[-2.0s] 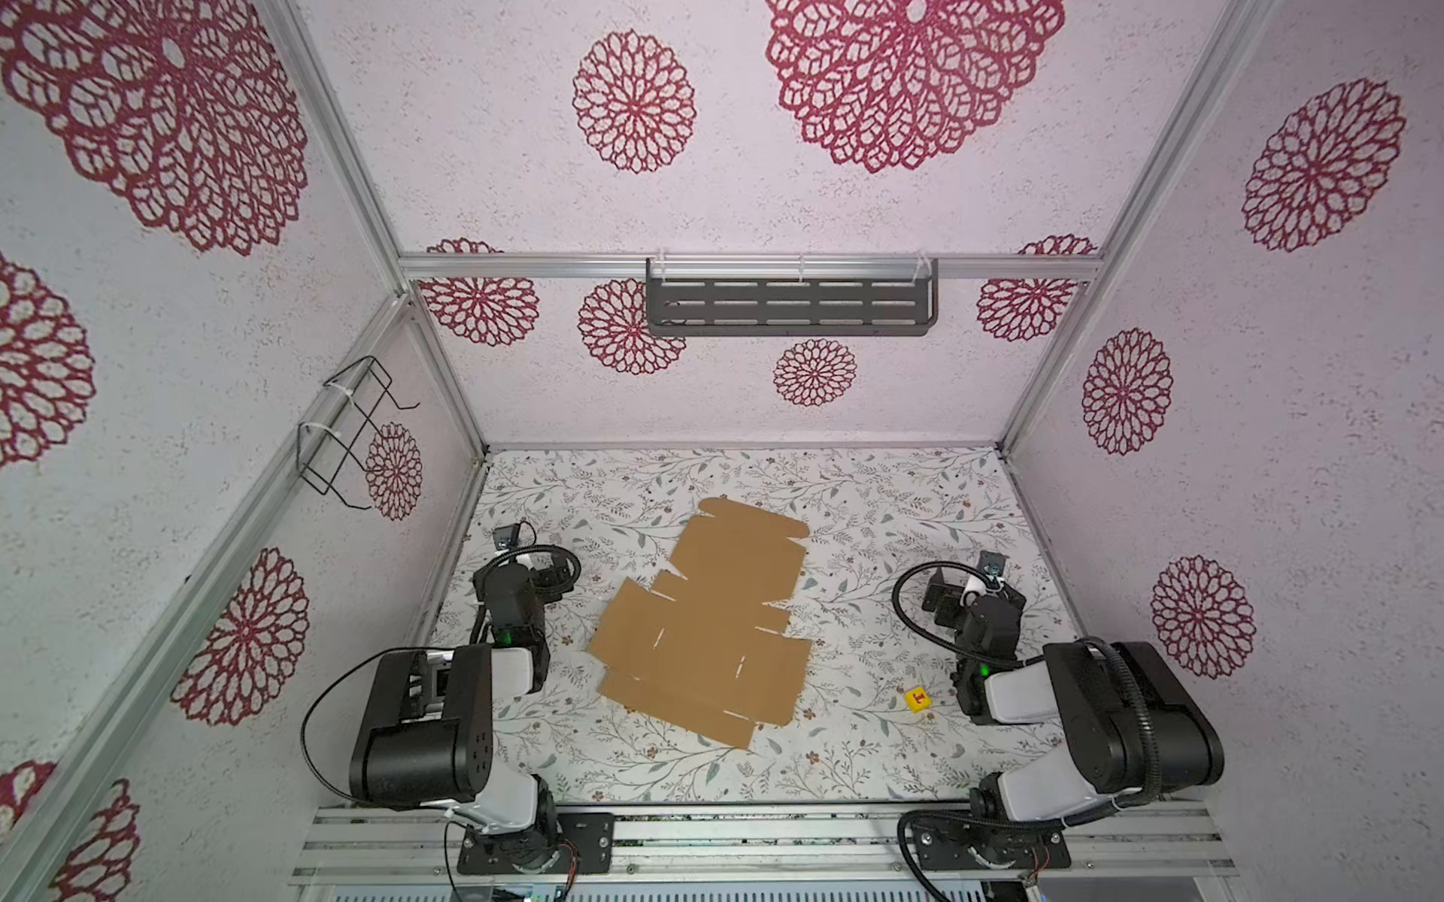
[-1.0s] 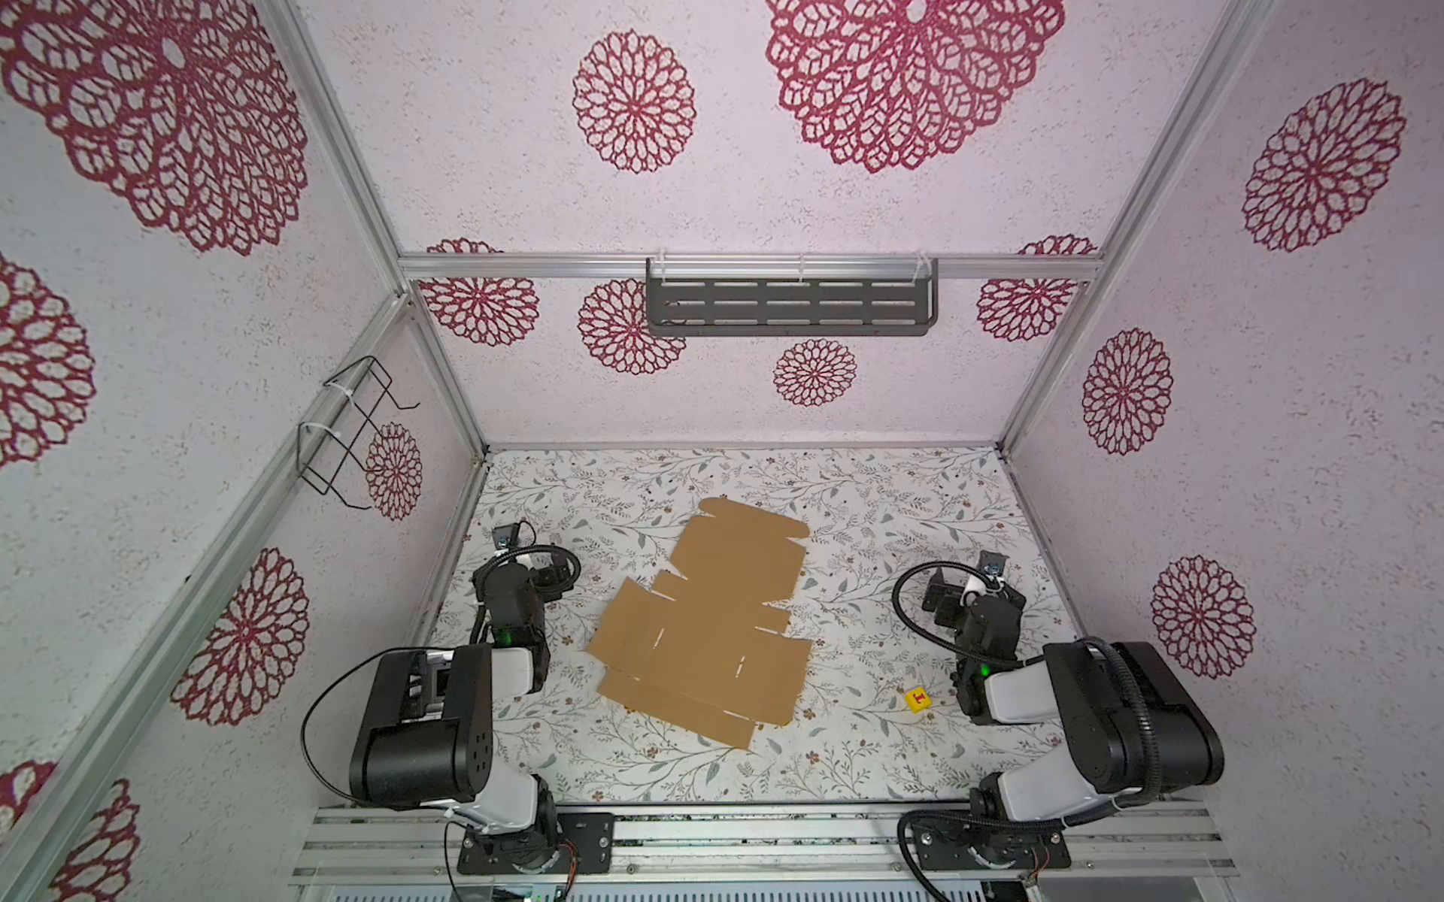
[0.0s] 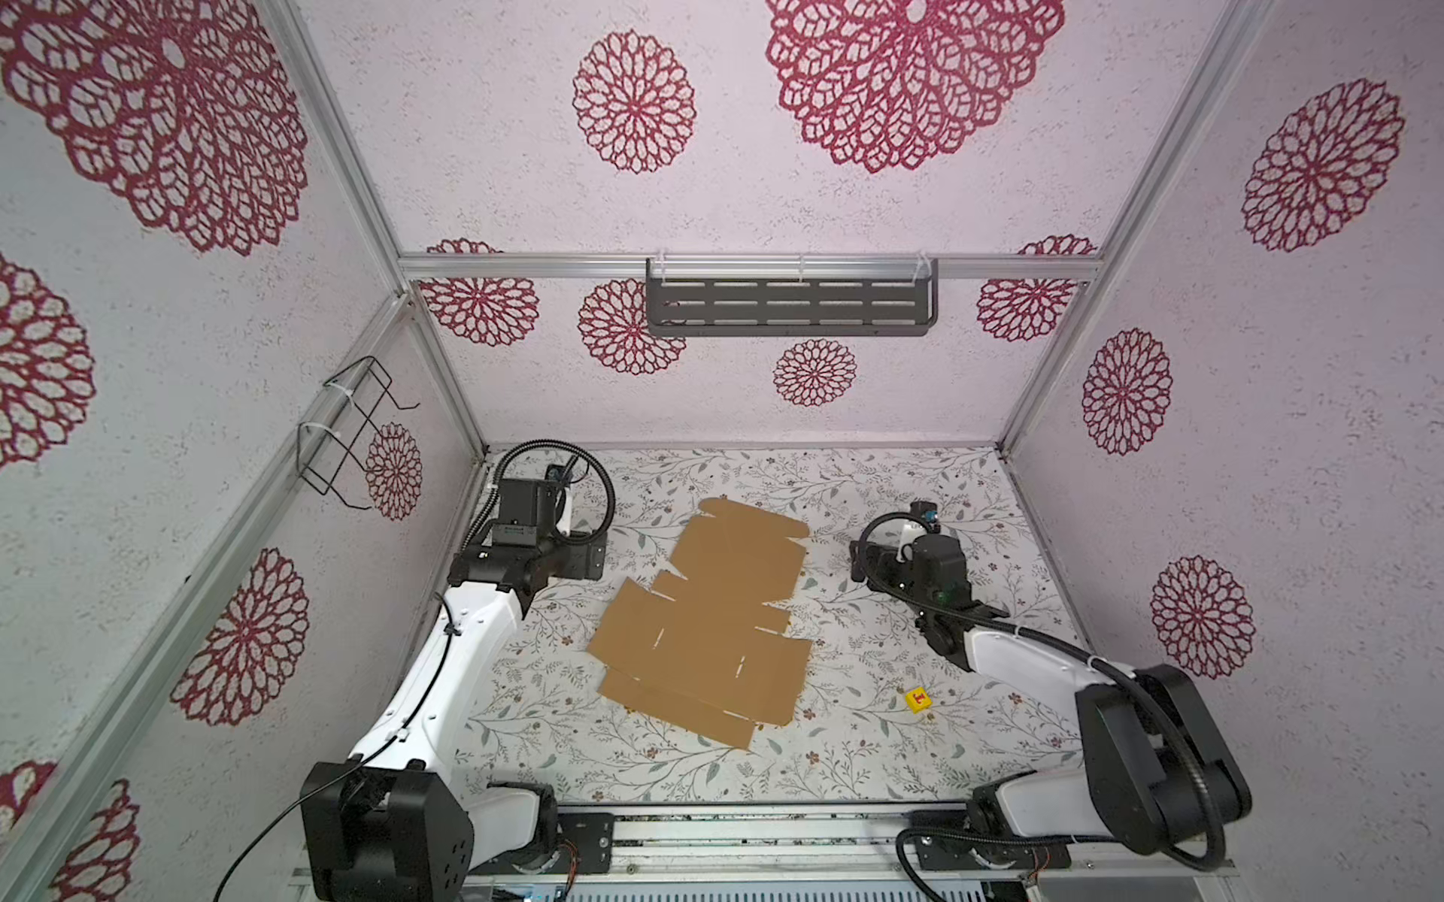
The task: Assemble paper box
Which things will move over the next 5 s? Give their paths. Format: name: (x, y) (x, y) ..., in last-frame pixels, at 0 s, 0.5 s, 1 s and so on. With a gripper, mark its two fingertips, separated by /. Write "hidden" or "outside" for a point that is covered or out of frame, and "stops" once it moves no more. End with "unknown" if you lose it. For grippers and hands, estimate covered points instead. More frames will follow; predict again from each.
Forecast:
brown cardboard box blank: (711, 627) (711, 627) (711, 627) (711, 627) (715, 620) (722, 591) (728, 593) (733, 552) (753, 518) (771, 548) (760, 574)
robot's left gripper: (535, 537)/(596, 544) (552, 597)/(607, 603) (583, 620)/(628, 628) (601, 628)/(632, 628) (622, 623)/(625, 623) (633, 600)/(634, 600) (638, 601)/(639, 600) (611, 591)/(653, 580) (535, 432)/(593, 434) (617, 413)/(671, 449) (663, 489)/(699, 542)
robot's right gripper: (855, 543)/(900, 551) (816, 562)/(854, 571) (805, 570)/(841, 580) (777, 590)/(816, 582) (712, 683)/(743, 636) (675, 718)/(693, 660) (696, 689)/(704, 653) (703, 639)/(704, 637) (712, 499)/(714, 499) (748, 452)/(748, 453) (744, 492)/(744, 493)

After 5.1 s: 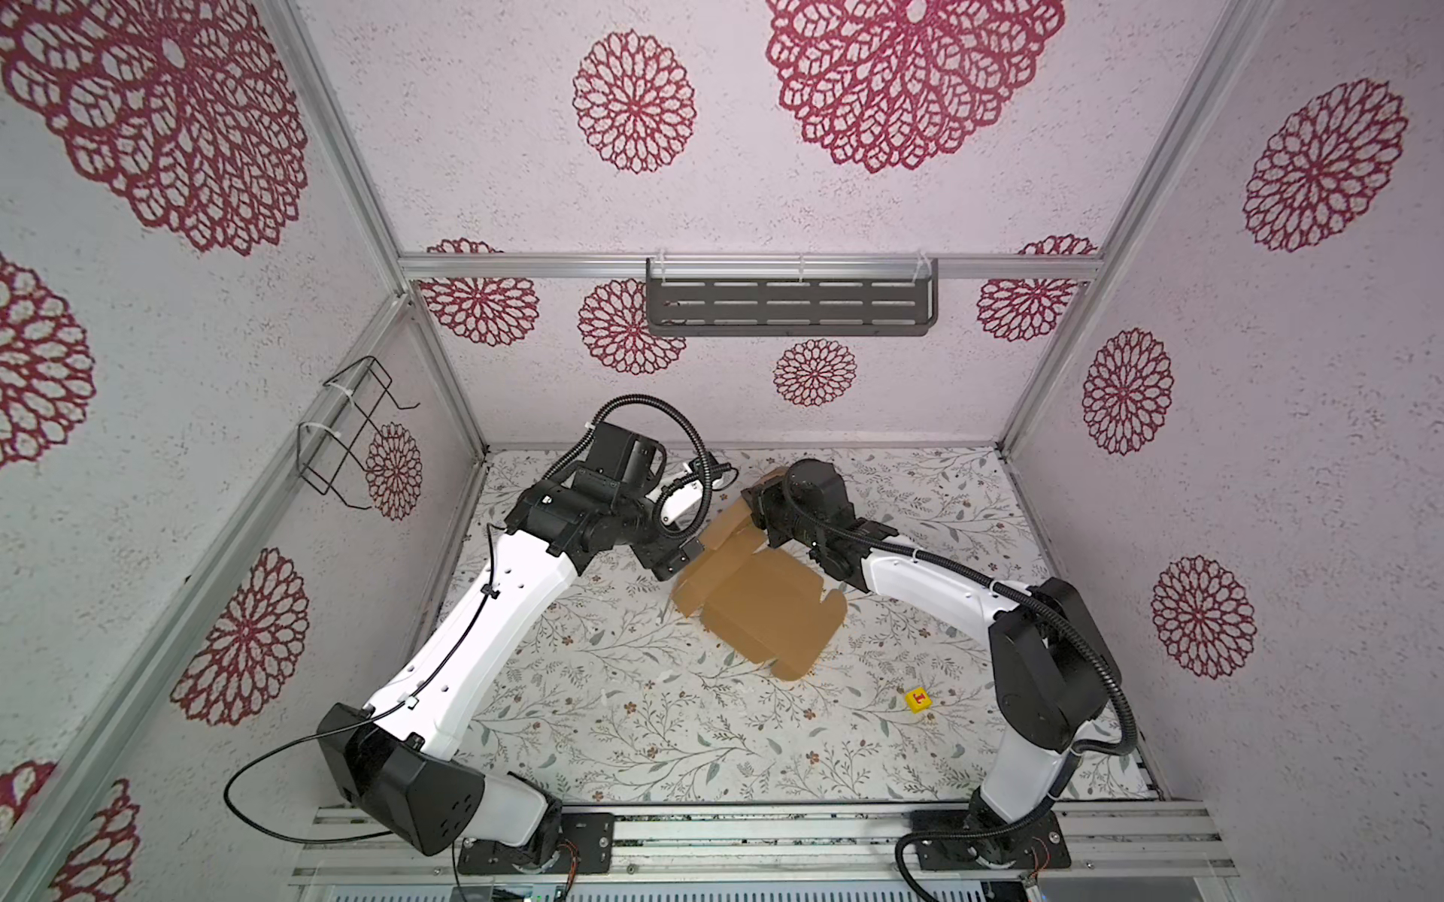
brown cardboard box blank: (758, 577) (760, 591) (755, 595) (748, 598) (745, 599) (745, 598) (745, 598) (745, 599) (751, 610) (752, 609) (738, 601)
robot's left gripper: (662, 496)/(698, 548) (671, 518)/(698, 568) (635, 492)/(682, 535) (648, 527)/(693, 546) (665, 534)/(709, 551) (667, 547)/(708, 568) (672, 552)/(705, 569) (671, 552)/(695, 564) (672, 555)/(681, 560) (667, 551)/(668, 553) (663, 539)/(665, 541)
robot's right gripper: (744, 491)/(745, 493) (728, 503)/(729, 506) (721, 511)/(722, 515) (713, 516)/(714, 520) (698, 522)/(699, 523) (695, 524)/(695, 526) (695, 524)/(696, 526) (692, 519)/(695, 527) (695, 517)/(699, 527) (755, 487)/(766, 503) (779, 550)/(809, 552)

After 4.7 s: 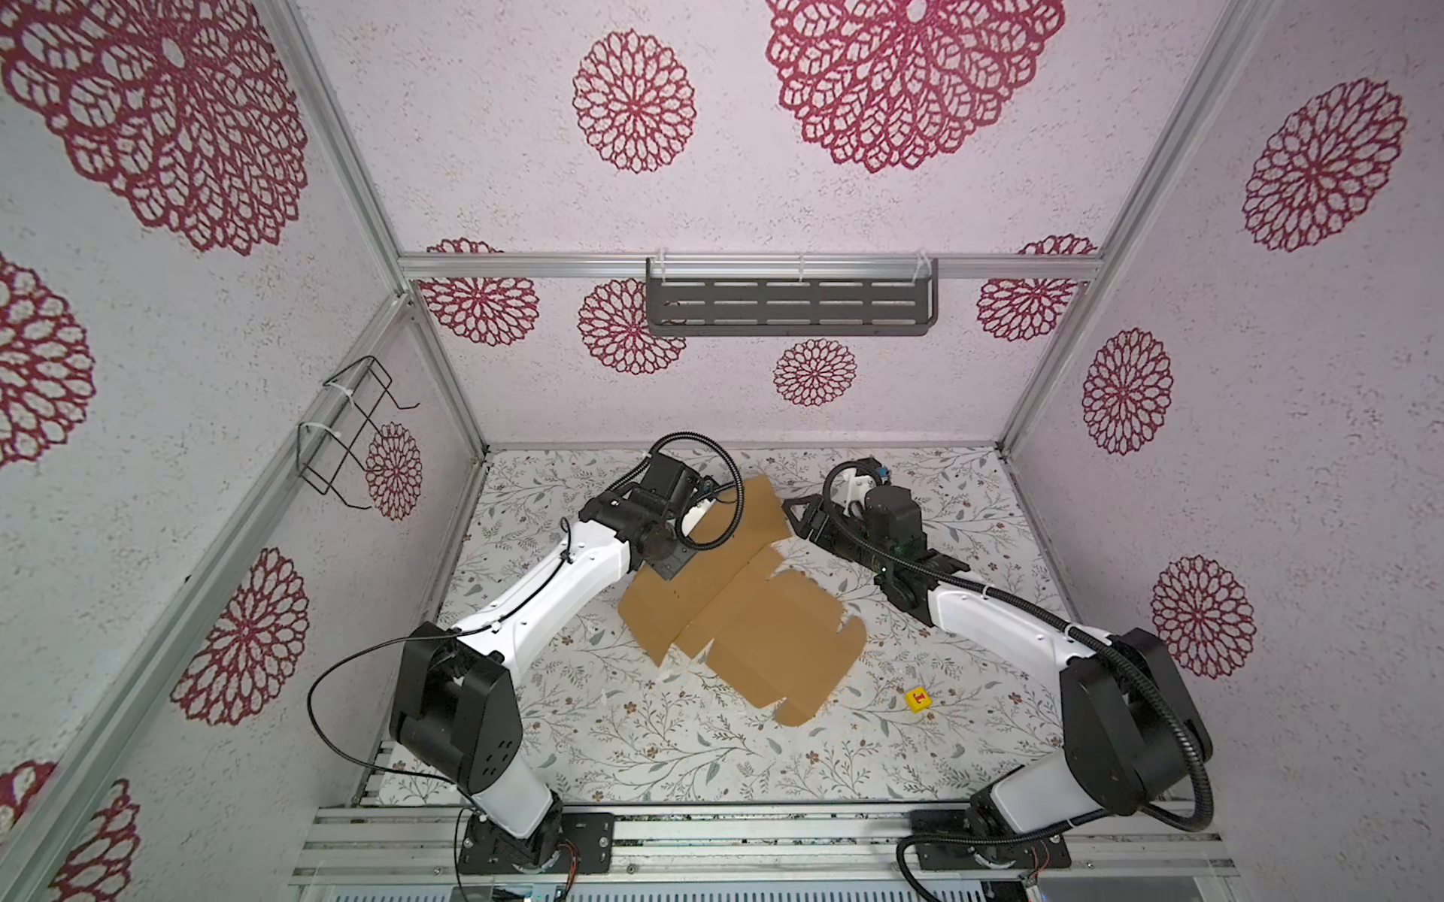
robot's right gripper: (784, 504)/(808, 517) (771, 562)/(799, 563) (762, 555)/(780, 556) (765, 559)/(777, 561) (752, 565)/(762, 566) (736, 575)/(747, 575) (728, 585)/(738, 585) (726, 587)/(737, 586) (743, 560)/(757, 561) (756, 448)/(765, 449) (744, 489)/(748, 489)

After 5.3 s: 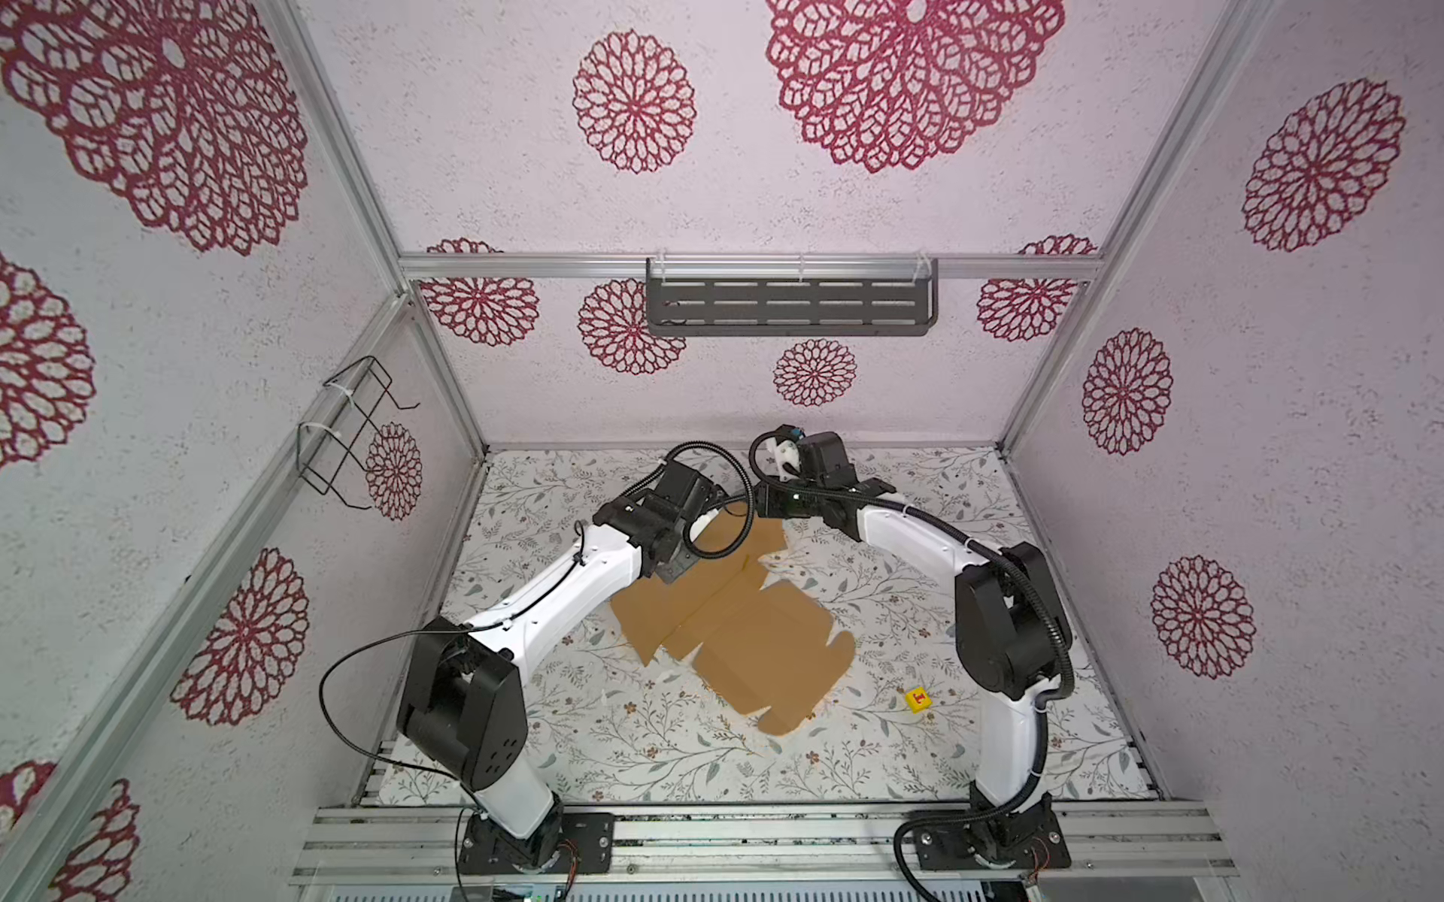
robot's right gripper: (745, 496)/(749, 496) (738, 503)/(742, 503) (724, 521)/(728, 522) (719, 510)/(722, 511) (736, 522)/(744, 523) (784, 519)/(807, 511) (771, 533)/(785, 525) (777, 536)/(778, 536) (790, 542)/(791, 541) (782, 571)/(783, 571) (759, 580)/(769, 575)

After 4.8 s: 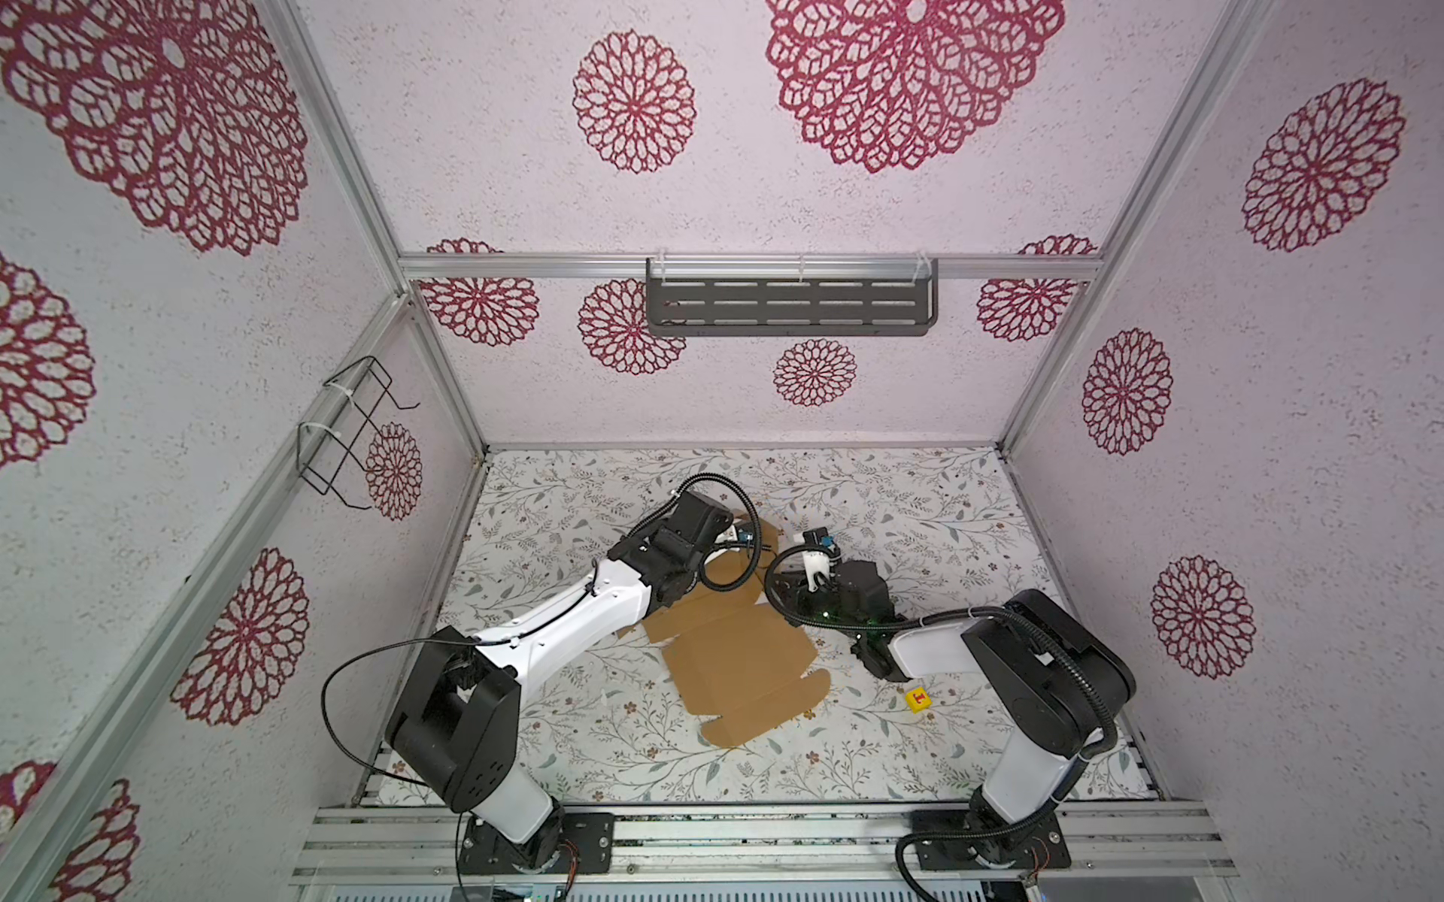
robot's right gripper: (768, 578)/(772, 577) (754, 579)/(767, 570) (766, 578)/(774, 566) (839, 539)/(850, 527) (811, 541)/(823, 540) (787, 572)/(794, 569) (781, 580)/(788, 574) (766, 591)/(775, 581) (755, 589)/(768, 576) stops

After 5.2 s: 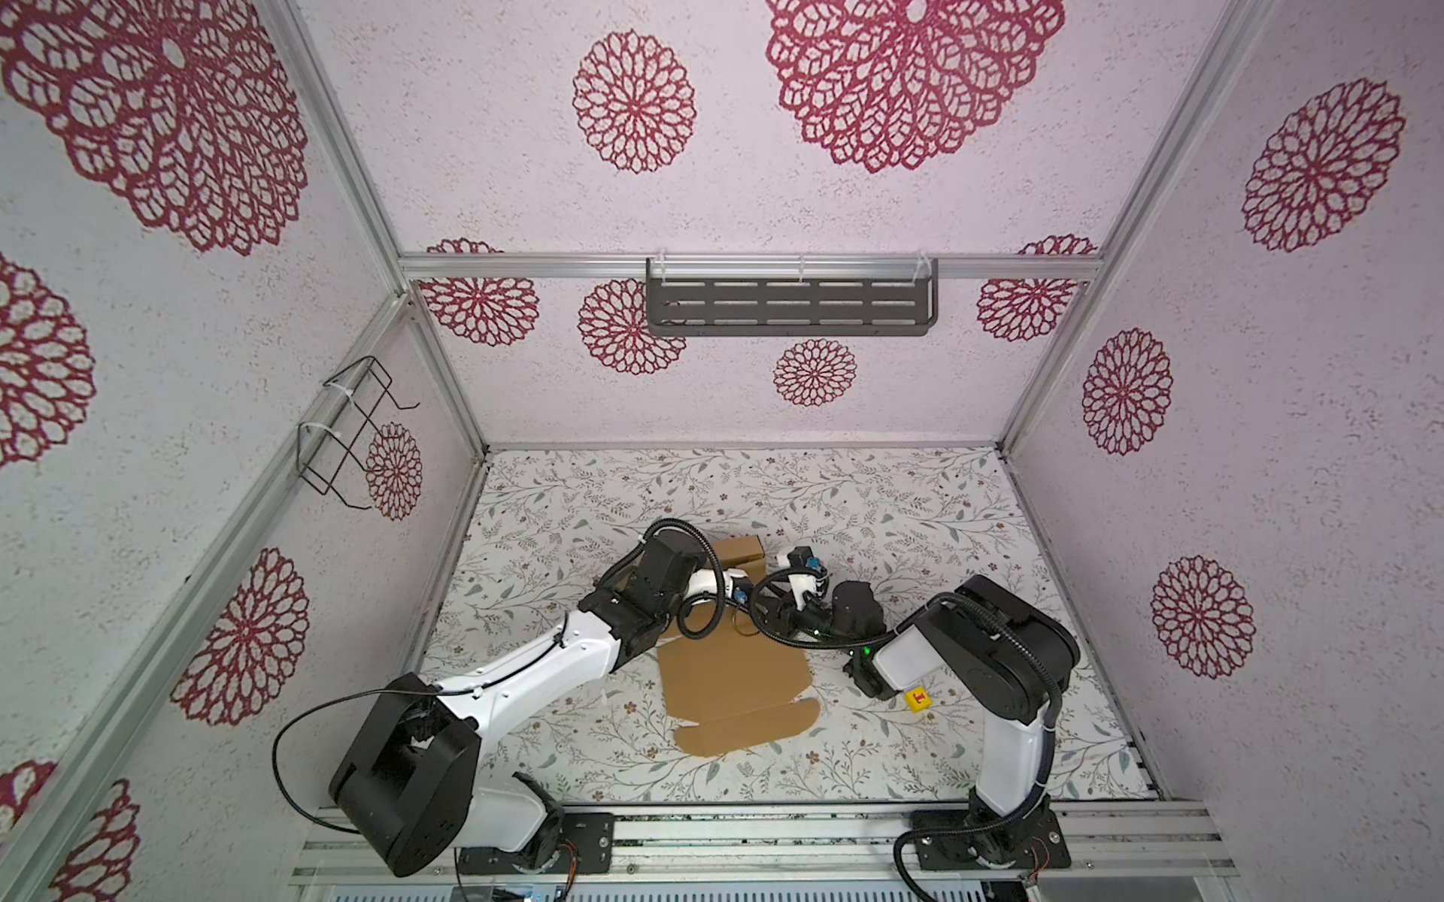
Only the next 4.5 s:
robot's left gripper: (686, 556)/(686, 559) (682, 555)/(682, 557) (680, 551)/(680, 553) (683, 547)/(683, 549) (682, 545)/(682, 548) (686, 535)/(689, 582) (638, 504)/(674, 559) (636, 566)/(674, 572) (662, 580)/(696, 588) (664, 579)/(695, 587)
robot's right gripper: (743, 596)/(761, 580) (745, 587)/(758, 577) (740, 577)/(755, 568) (738, 564)/(757, 555) (744, 548)/(752, 545) (750, 546)/(753, 545) (762, 552)/(764, 550) (746, 570)/(754, 564) (744, 578)/(754, 571) (750, 579)/(752, 577)

